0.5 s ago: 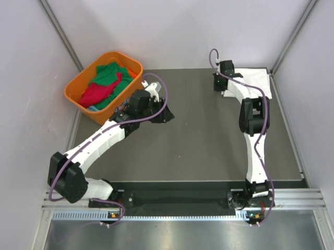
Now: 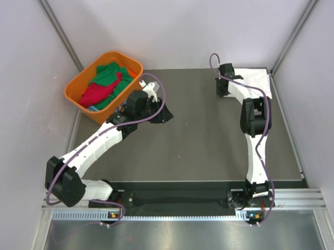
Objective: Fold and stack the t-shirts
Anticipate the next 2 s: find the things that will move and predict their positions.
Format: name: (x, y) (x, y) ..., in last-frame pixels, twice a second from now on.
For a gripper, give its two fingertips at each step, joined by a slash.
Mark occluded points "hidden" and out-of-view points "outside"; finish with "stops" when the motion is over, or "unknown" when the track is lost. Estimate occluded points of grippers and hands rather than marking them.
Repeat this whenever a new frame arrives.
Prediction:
robot's left gripper: (167, 116)/(173, 116) (166, 116)/(172, 116) (161, 101)/(169, 101) (156, 98)/(172, 100) (153, 103)/(168, 106)
robot's right gripper: (220, 96)/(220, 96) (226, 98)/(226, 98) (215, 97)/(229, 98) (215, 110)/(230, 111) (217, 112)/(231, 113)

